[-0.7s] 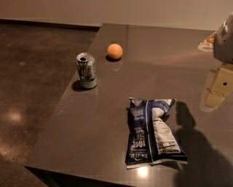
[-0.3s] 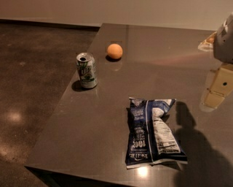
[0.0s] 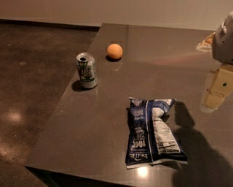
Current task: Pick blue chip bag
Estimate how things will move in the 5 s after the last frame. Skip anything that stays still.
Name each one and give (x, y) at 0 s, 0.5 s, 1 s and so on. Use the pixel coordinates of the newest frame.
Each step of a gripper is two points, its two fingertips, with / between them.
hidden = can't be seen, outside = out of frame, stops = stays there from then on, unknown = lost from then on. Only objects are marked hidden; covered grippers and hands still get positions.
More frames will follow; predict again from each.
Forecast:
blue chip bag: (154, 133) (154, 133) (154, 133) (154, 133) (154, 133) (153, 132) (150, 126) (150, 126) (152, 120) (153, 109) (152, 94)
robot gripper: (197, 49)/(206, 111) (181, 61)/(201, 125) (163, 71)/(193, 136) (144, 80)/(182, 145) (130, 91)/(171, 152) (130, 98)/(167, 148) (136, 104)/(158, 139) (140, 104)/(158, 133) (144, 97)/(159, 124) (147, 84)/(160, 111) (148, 66)/(160, 95)

